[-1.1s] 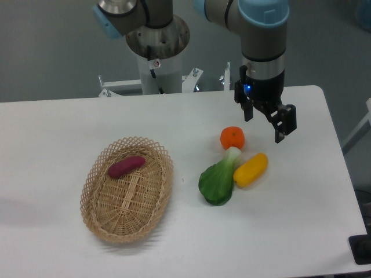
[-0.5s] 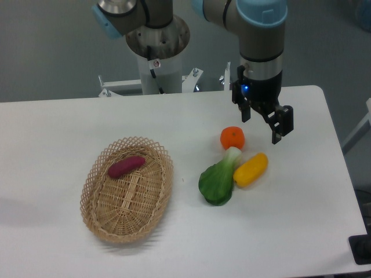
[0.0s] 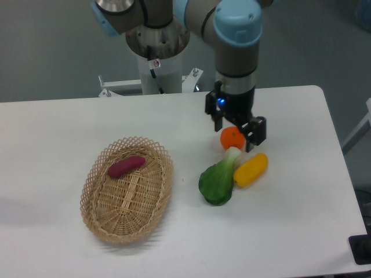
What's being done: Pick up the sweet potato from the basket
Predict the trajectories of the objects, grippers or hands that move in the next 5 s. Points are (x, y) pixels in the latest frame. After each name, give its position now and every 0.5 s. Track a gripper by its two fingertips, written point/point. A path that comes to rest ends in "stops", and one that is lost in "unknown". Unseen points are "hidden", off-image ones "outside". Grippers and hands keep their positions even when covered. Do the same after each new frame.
purple sweet potato: (126, 167) (126, 167) (126, 167) (126, 167) (126, 167) (126, 167) (127, 168) (129, 169) (130, 174) (153, 182) (202, 170)
gripper: (249, 148)/(220, 130) (210, 157)/(183, 139) (167, 177)/(142, 160) (144, 179)/(126, 157) (139, 177)/(122, 155) (137, 177)/(120, 155) (137, 177)/(121, 158) (132, 172)/(126, 165) (131, 174)/(127, 168) (156, 185)/(150, 179) (232, 175)/(225, 170)

